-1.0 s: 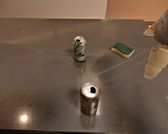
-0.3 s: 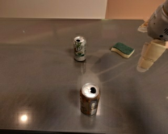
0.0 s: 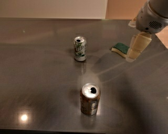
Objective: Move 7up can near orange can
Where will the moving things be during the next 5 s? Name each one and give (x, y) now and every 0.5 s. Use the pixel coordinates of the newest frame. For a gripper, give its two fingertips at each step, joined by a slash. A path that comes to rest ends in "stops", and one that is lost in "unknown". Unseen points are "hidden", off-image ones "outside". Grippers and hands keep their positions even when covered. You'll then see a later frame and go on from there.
white and green 7up can: (80, 49) (80, 49) (80, 49) (80, 49) (80, 49) (80, 49) (79, 50) (80, 50) (82, 50) (88, 54) (94, 61)
robot gripper: (129, 61)/(129, 25) (114, 52)/(115, 22) (100, 49)/(103, 24) (93, 51)/(94, 28) (88, 54)/(89, 31) (84, 56)/(84, 33) (81, 55)/(81, 38) (80, 53)/(79, 43) (83, 53)/(82, 43) (90, 56)/(87, 45) (97, 63)/(91, 51)

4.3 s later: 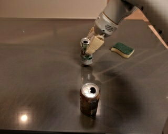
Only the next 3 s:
white and green 7up can: (86, 52) (92, 59) (97, 66) (103, 72) (106, 77) (105, 82) (105, 84)
robot gripper: (88, 54)/(86, 43) (95, 61)/(90, 49) (102, 68)/(94, 55) (109, 75)/(98, 61) (113, 81)/(99, 66) (113, 86)/(99, 70) (113, 90)/(98, 73)

